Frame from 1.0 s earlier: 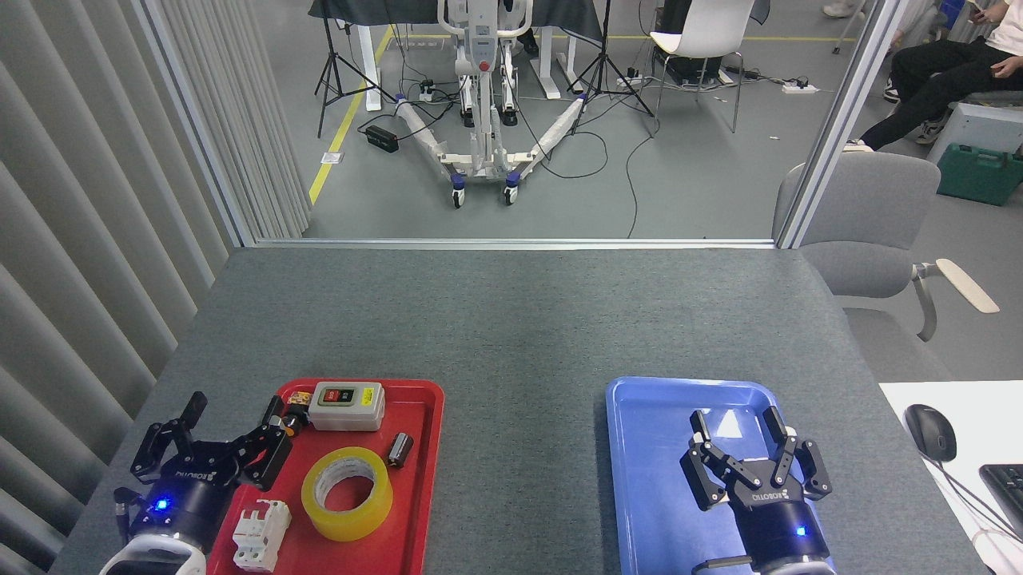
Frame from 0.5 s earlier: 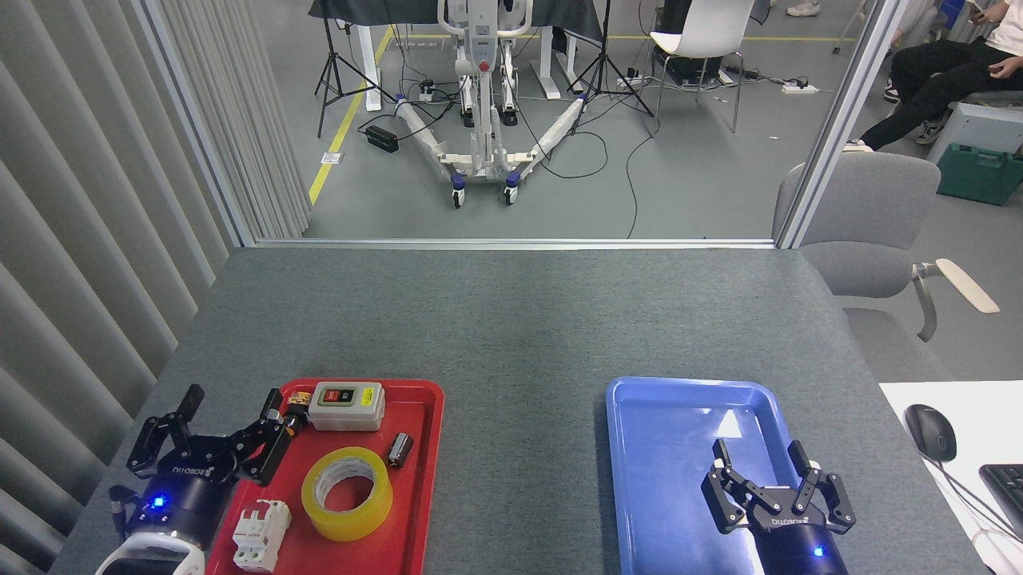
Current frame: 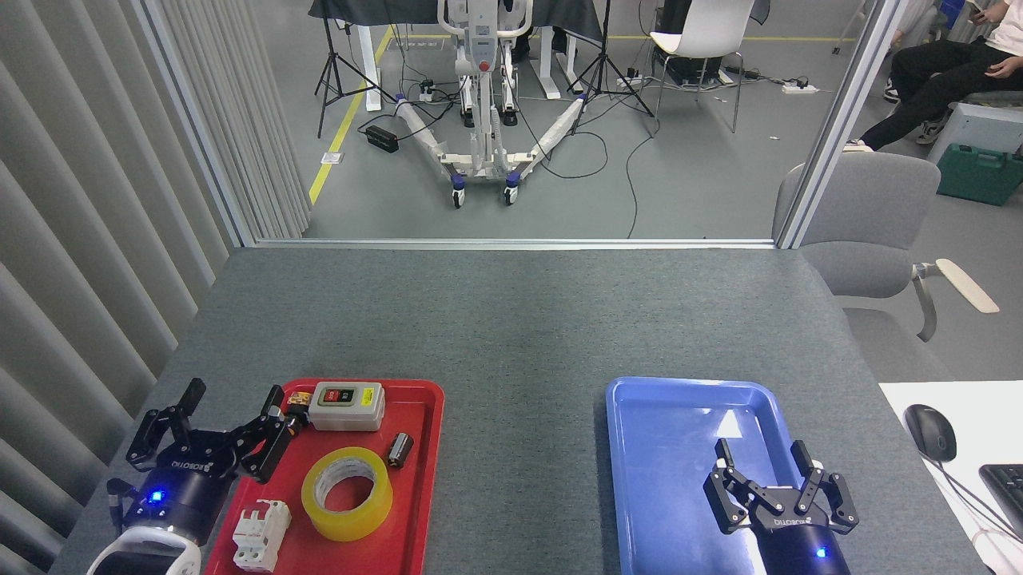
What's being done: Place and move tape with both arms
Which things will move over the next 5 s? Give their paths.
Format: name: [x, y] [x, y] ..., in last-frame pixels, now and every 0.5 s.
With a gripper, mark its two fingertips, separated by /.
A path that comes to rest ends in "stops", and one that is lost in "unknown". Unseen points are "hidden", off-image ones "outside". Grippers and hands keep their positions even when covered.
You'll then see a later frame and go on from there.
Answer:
yellow tape roll: [347, 494] [347, 494] [347, 494] [347, 494] [347, 494] [347, 494] [367, 492] [476, 404] [531, 417] [565, 440] [575, 455]
robot's left gripper: [203, 378]/[275, 384] [277, 384]/[338, 398] [305, 416]/[362, 434] [307, 438]/[353, 466] [311, 458]/[350, 478] [320, 464]/[342, 475] [346, 473]/[346, 473] [458, 391]/[458, 391] [525, 405]/[525, 405] [558, 429]/[558, 429] [561, 445]/[566, 449]
robot's right gripper: [792, 442]/[721, 442] [796, 440]/[725, 440] [794, 442]/[724, 441] [792, 440]/[721, 439] [802, 429]/[730, 430] [806, 428]/[733, 430] [803, 430]/[731, 435] [786, 428]/[719, 439] [690, 432]/[648, 485] [584, 455]/[555, 518] [549, 499]/[549, 499]

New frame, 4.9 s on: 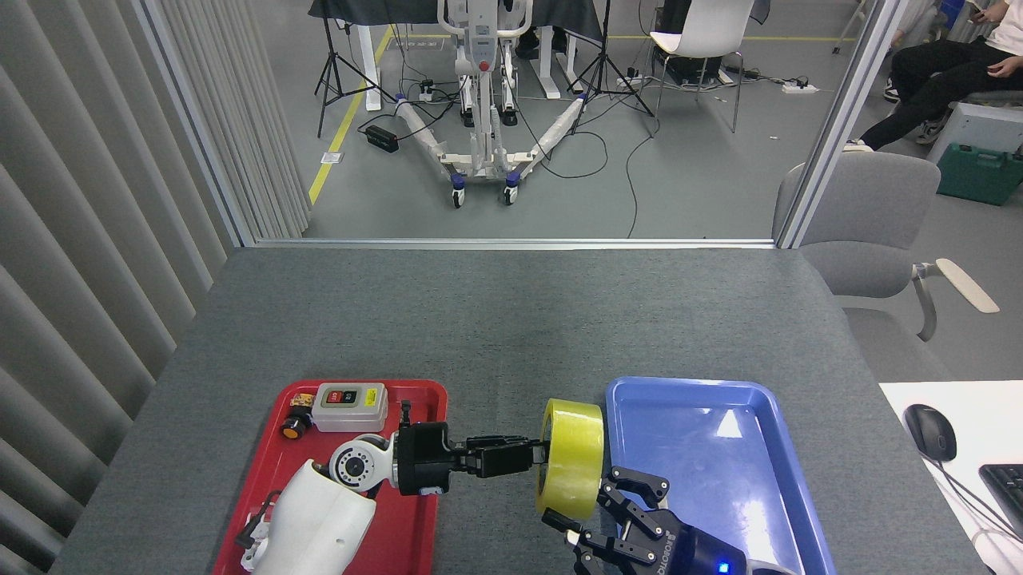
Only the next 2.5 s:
yellow tape roll: [571, 458] [614, 425] [711, 399] [733, 462] [704, 519] [723, 524]
robot's left gripper: [563, 445]/[565, 446] [535, 420]/[542, 425] [433, 357]/[437, 353] [338, 344]/[362, 337] [275, 332]/[330, 339] [235, 336]/[304, 335]
robot's right gripper: [549, 498]/[549, 498] [578, 457]/[578, 457] [684, 411]/[684, 411] [740, 457]/[689, 491] [743, 440]/[691, 473] [785, 388]/[722, 404]

